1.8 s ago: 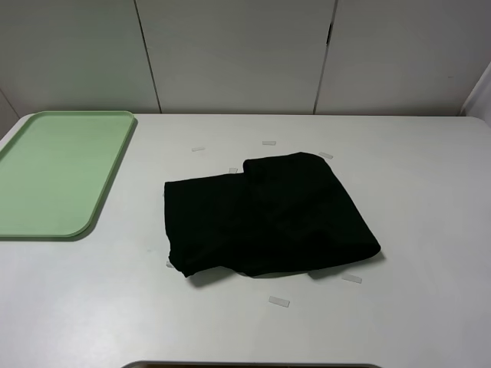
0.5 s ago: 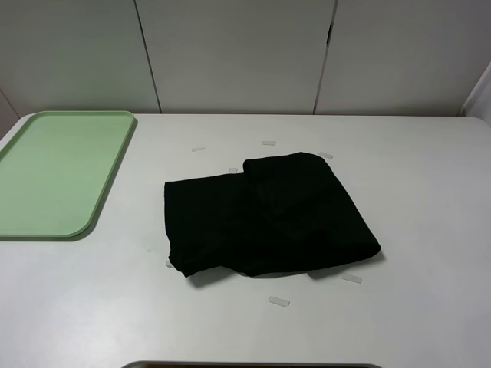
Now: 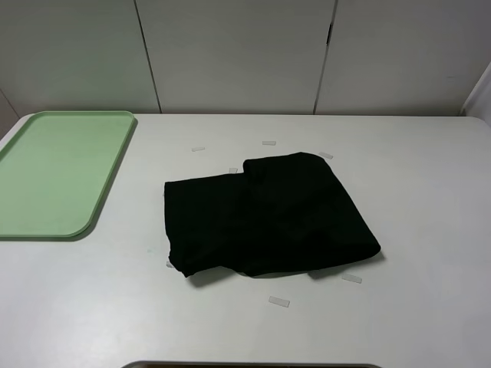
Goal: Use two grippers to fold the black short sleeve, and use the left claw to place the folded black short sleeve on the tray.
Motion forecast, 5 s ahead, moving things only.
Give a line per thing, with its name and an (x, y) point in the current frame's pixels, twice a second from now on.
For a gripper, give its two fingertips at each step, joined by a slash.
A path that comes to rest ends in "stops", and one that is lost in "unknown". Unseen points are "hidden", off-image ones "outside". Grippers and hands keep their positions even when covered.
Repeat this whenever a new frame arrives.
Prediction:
black short-sleeve shirt: (269, 219) (269, 219) (269, 219) (269, 219) (269, 219) (261, 220) (227, 223) (198, 224) (237, 219) (251, 219) (259, 219)
left gripper: outside (147, 189)/(144, 204) (175, 211)/(139, 229) (186, 227)/(143, 242) (191, 227)/(163, 239) (184, 223)/(171, 232) (146, 218)/(142, 223) (134, 198)/(130, 203) (206, 178)/(201, 182) (232, 180)/(228, 184) (258, 186)/(254, 189)

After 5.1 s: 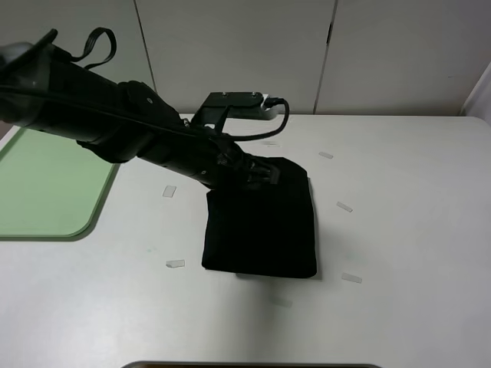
left gripper: (262, 187)/(258, 190) (290, 184)/(278, 192) (296, 179)/(276, 187) (255, 168)/(229, 167) (229, 166)/(185, 178) (201, 153)/(154, 191) (222, 156)/(184, 197) (229, 156)/(217, 171) (235, 137)/(230, 143) (265, 145)/(261, 150) (278, 146)/(272, 150)

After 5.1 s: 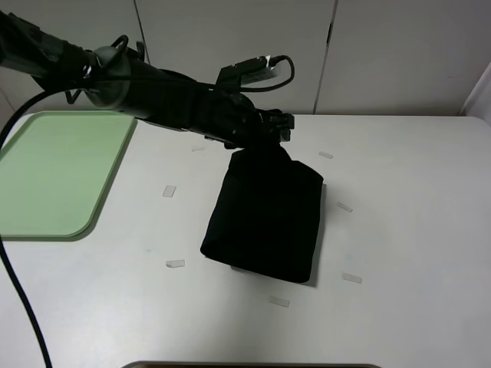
left gripper: (279, 145)/(272, 148) (293, 120)/(266, 120) (264, 129)/(234, 123) (233, 139)/(204, 131) (231, 140)/(200, 132) (242, 149)/(203, 136) (242, 163)/(211, 155) (249, 174)/(226, 170) (278, 165)/(262, 160) (286, 143)/(263, 139) (269, 133)/(217, 132)

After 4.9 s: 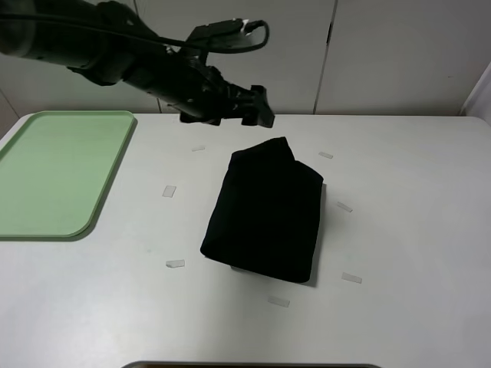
black short-sleeve shirt: (264, 214) (264, 214) (264, 214) (264, 214) (264, 215) (207, 207) (129, 191) (77, 181) (54, 179) (47, 179) (46, 180)
left gripper: (272, 125)/(219, 123) (260, 157)/(212, 162) (249, 190)/(204, 201) (247, 200)/(213, 212) (239, 203)/(225, 211) (182, 197)/(177, 202) (107, 185)/(102, 189) (56, 178)/(51, 181) (31, 176)/(26, 180) (21, 159)/(9, 162) (19, 139)/(0, 141)

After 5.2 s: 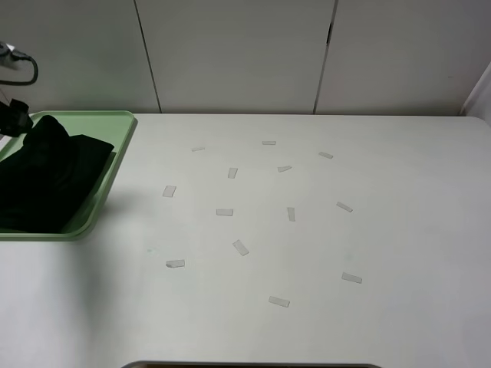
left gripper: (18, 135)/(0, 136) (18, 156)/(0, 162) (18, 174)/(0, 183) (22, 188)/(3, 195) (26, 180)/(8, 186) (13, 118)/(0, 127) outside outside outside outside outside

